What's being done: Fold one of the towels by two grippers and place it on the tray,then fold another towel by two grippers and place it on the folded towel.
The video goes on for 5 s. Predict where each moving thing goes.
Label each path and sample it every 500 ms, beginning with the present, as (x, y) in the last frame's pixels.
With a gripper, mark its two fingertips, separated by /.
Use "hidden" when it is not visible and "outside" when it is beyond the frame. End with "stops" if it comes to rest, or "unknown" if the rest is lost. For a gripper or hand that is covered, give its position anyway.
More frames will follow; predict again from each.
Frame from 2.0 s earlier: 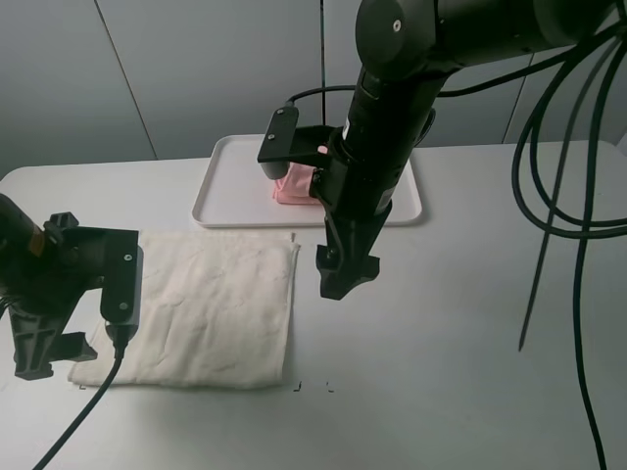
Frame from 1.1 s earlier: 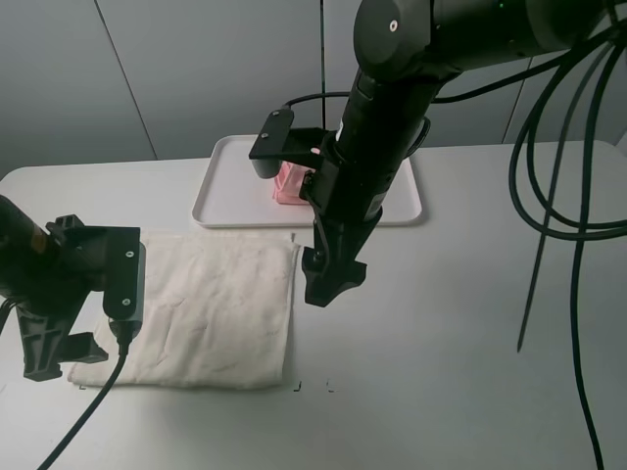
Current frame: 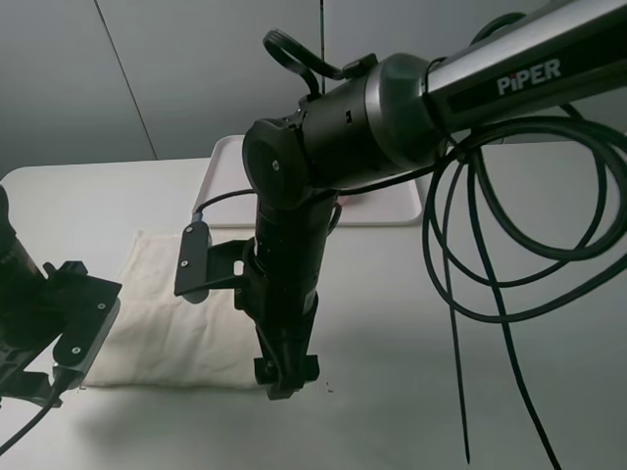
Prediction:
left gripper: (0, 409)/(58, 401) (0, 417)/(55, 410) (0, 423)/(53, 417) (0, 423)/(53, 417) (0, 423)/(53, 417) (0, 423)/(53, 417) (0, 423)/(53, 417) (5, 419)/(64, 410) (14, 408)/(83, 382) (10, 412)/(83, 376) (6, 400)/(77, 357)
right gripper: (278, 398)/(308, 379) (272, 398)/(301, 380) (269, 406)/(298, 388) (276, 430)/(300, 411) (271, 428)/(295, 411) (275, 431)/(294, 416) (274, 421)/(281, 408) (274, 418)/(277, 406) (273, 418)/(276, 406) (264, 423)/(268, 412) (260, 410)/(264, 399)

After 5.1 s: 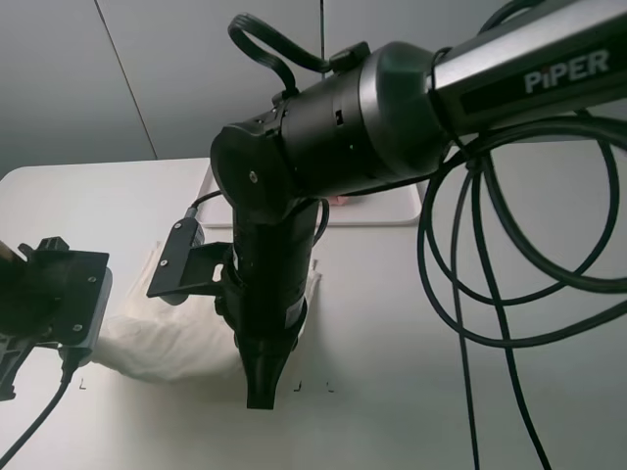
cream towel: (204, 315) (216, 296) (216, 281) (220, 280) (224, 284) (228, 288) stops
left gripper: (5, 399)/(76, 354) (45, 356)/(95, 304) (82, 315)/(109, 267) (81, 296)/(115, 261) (68, 284)/(117, 264) (54, 272)/(119, 267) (81, 271)/(145, 261) (93, 309)/(154, 299) (95, 312)/(156, 302) (79, 288)/(141, 285) (78, 285)/(139, 285)
right gripper: (260, 408)/(264, 397) (254, 338)/(263, 329) (256, 286)/(264, 279) (271, 271)/(294, 257) (290, 266)/(333, 244) (309, 262)/(372, 231) (319, 295)/(380, 263) (319, 302)/(380, 269) (319, 302)/(380, 269) (320, 306)/(382, 274) (316, 309)/(378, 279)

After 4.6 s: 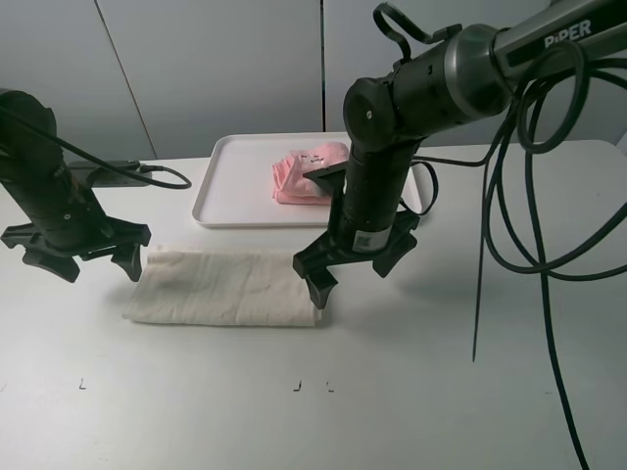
cream towel: (228, 288) (228, 288) (228, 288) (228, 288) (228, 288) (228, 288) (228, 288) (228, 288) (228, 288) (221, 289) (206, 289)
left gripper: (73, 281)/(135, 280) (80, 287)/(141, 287) (85, 292)/(145, 292) stops
right gripper: (320, 307)/(382, 276) (314, 310)/(377, 281) (308, 312)/(372, 285) (302, 312)/(367, 287) (292, 306)/(359, 285) (284, 301)/(350, 283) (278, 301)/(344, 284) (278, 304)/(342, 287) (291, 303)/(320, 294) (279, 299)/(286, 297) (233, 293)/(240, 292)

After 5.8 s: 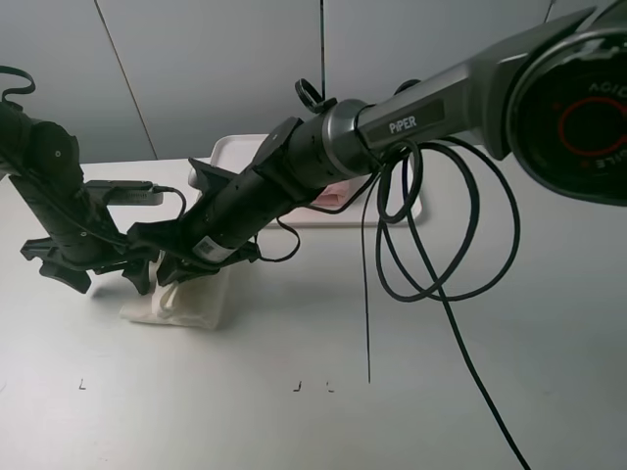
cream towel: (183, 289) (183, 289) (183, 288) (182, 286) (181, 283) (181, 283) (181, 282) (184, 269) (212, 237) (245, 201) (279, 165)
left gripper: (85, 292)/(144, 294) (86, 289)/(145, 291) (91, 266)/(148, 268) (89, 219)/(147, 222) (96, 202)/(153, 204) (96, 203)/(153, 204) (97, 202)/(153, 204) (98, 202)/(154, 204) stops
right gripper: (160, 284)/(167, 284) (161, 287)/(168, 286) (163, 284)/(169, 284) (154, 281)/(168, 282) (113, 263)/(159, 271) (181, 256)/(228, 267) (203, 273)/(238, 283) (210, 262)/(224, 263) (236, 228)/(247, 228) (267, 191)/(279, 192) (298, 155)/(311, 156)

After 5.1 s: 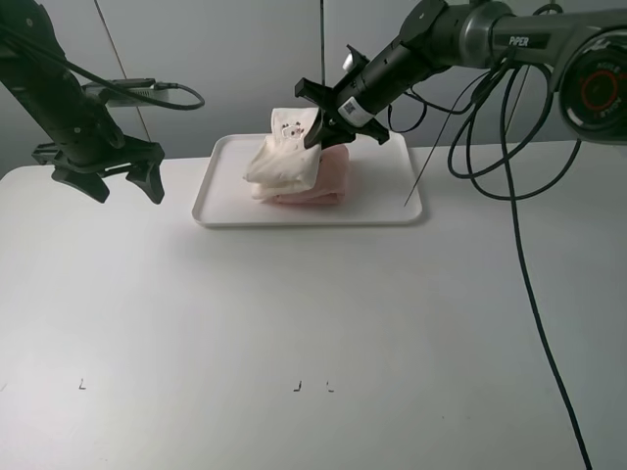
left gripper: (103, 202)/(159, 204) (100, 196)/(155, 198) (93, 182)/(149, 184) outside outside outside outside outside outside outside outside
right gripper: (306, 146)/(318, 147) (322, 134)/(361, 134) (342, 111)/(400, 106) outside outside outside outside outside outside outside outside

